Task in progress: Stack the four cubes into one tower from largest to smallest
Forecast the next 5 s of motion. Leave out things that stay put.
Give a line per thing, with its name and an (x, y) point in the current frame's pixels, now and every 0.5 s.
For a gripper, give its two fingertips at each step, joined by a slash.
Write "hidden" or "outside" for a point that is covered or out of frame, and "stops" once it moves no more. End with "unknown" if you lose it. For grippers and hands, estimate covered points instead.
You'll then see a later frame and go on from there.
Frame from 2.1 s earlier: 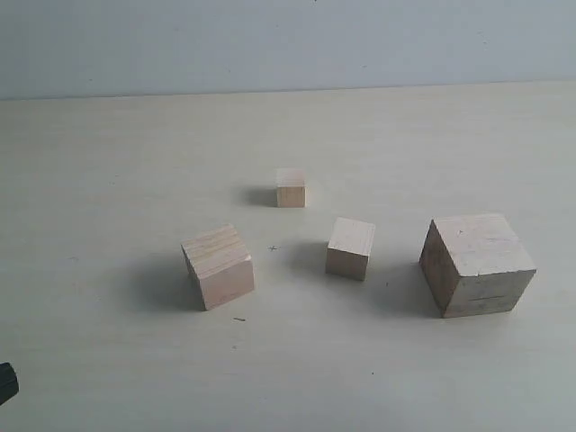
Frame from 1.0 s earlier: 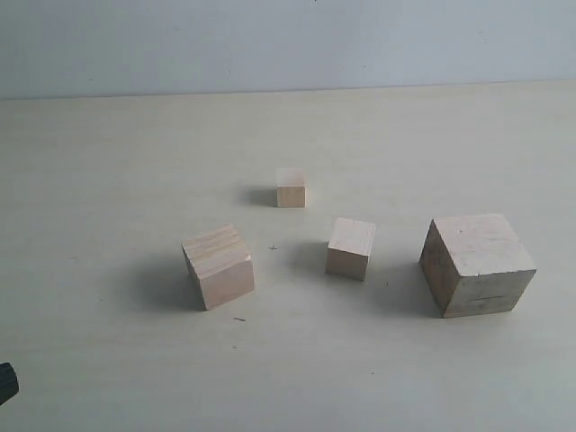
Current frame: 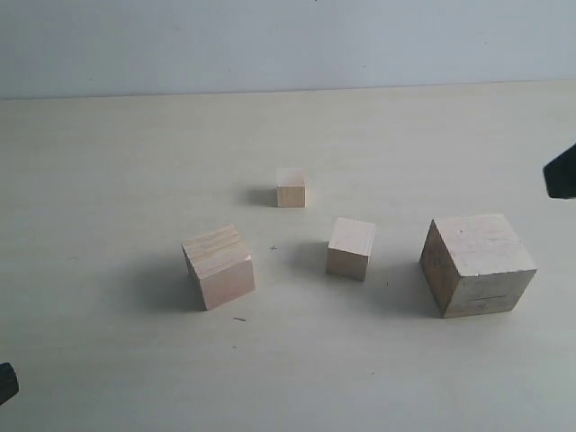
largest wooden cube: (476, 265) (476, 265) (476, 265) (483, 263) (500, 258) (572, 266) (497, 266) (481, 264) (471, 253) (469, 249) (464, 255)
robot's right gripper: (555, 182)/outside (481, 221)/(574, 218) (438, 254)/(527, 244) (429, 262)/(515, 256) (446, 262)/(517, 257) (543, 255)/outside (462, 264)/(532, 259) (451, 252)/(525, 250) (433, 251)/(506, 249) (432, 243)/(506, 245) (426, 248)/(499, 250)

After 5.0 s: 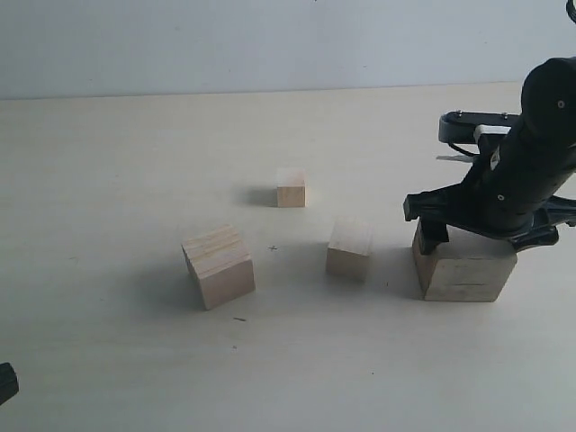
second-largest wooden cube: (218, 266) (218, 266) (218, 266) (218, 266) (218, 266) (218, 266) (218, 266) (222, 266) (237, 212) (372, 191) (474, 198)
robot's right gripper: (426, 248)/(499, 250) (426, 220)/(502, 225) (447, 226)/(527, 234) (347, 200)/(404, 165) (248, 223)/(303, 182) (175, 269)/(244, 224) (182, 271)/(255, 236) (191, 277)/(246, 252) (199, 238)/(240, 194) (372, 211)/(391, 154) (495, 226)/(483, 164)

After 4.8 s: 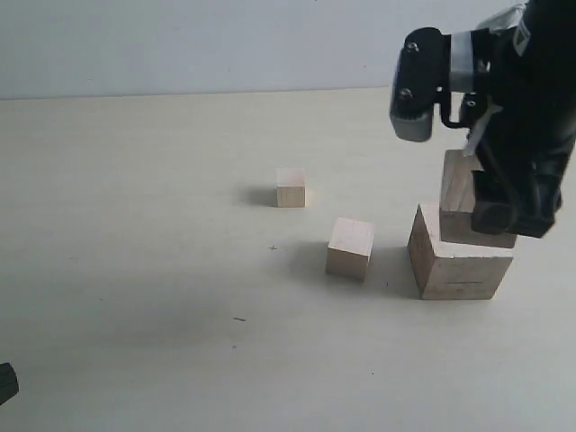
second-largest wooden cube: (477, 198) (469, 197) (469, 212) stops
robot's right gripper: (482, 229)/(481, 166) (481, 225)/(467, 166) (484, 237)/(462, 184) (480, 230)/(458, 178) (480, 231)/(457, 179) (483, 233)/(460, 181) (483, 232)/(460, 181) (485, 231)/(462, 179) (480, 235)/(457, 184) (486, 234)/(462, 184) (486, 234)/(462, 184)

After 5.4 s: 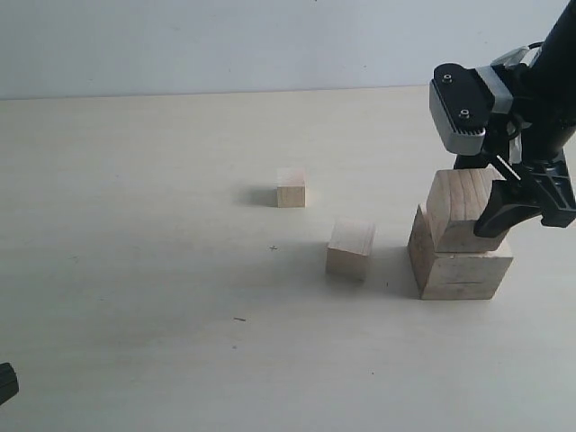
robot's right gripper: (483, 233)/(460, 183) (488, 235)/(464, 185) (481, 242)/(458, 191) (476, 239)/(457, 188) (471, 229)/(462, 179) (489, 231)/(469, 179) (488, 227)/(468, 173) (487, 244)/(463, 189) (480, 237)/(458, 182) (478, 237)/(457, 183) (483, 233)/(464, 177)

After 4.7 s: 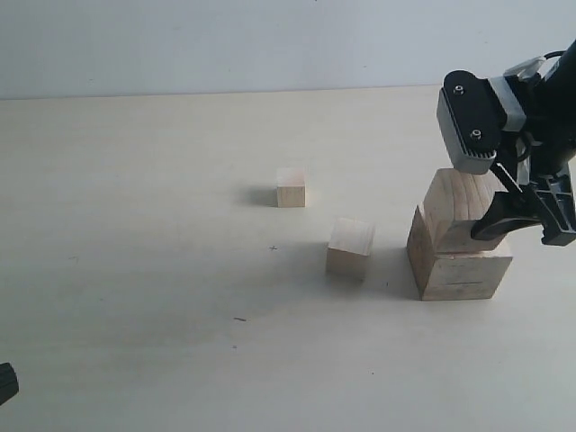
robot's right gripper: (479, 235)/(459, 180) (483, 232)/(463, 177) (484, 235)/(461, 180) (478, 240)/(458, 185) (476, 239)/(459, 181) (471, 230)/(459, 173) (483, 230)/(478, 161) (467, 166)/(513, 116) (493, 184)/(571, 187) (437, 198)/(510, 194) (439, 202)/(512, 195)

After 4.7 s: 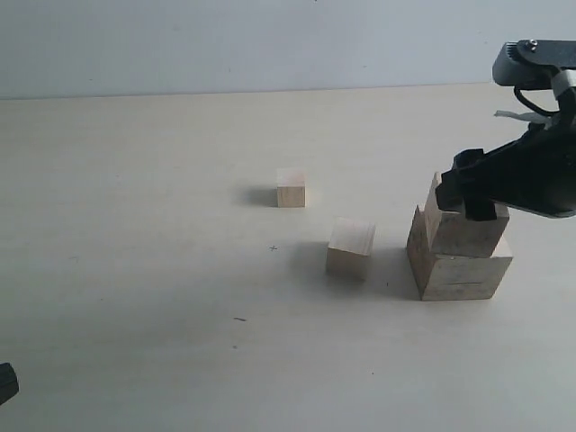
robot's right gripper: (442, 199)/(515, 192) (439, 208)/(508, 202) (443, 215)/(506, 201) (446, 221)/(510, 204) (433, 189)/(513, 164) (374, 148)/(418, 66) (330, 250)/(336, 178) (342, 259)/(347, 194) (333, 254)/(340, 194) (341, 262)/(349, 203) (344, 272)/(353, 214)

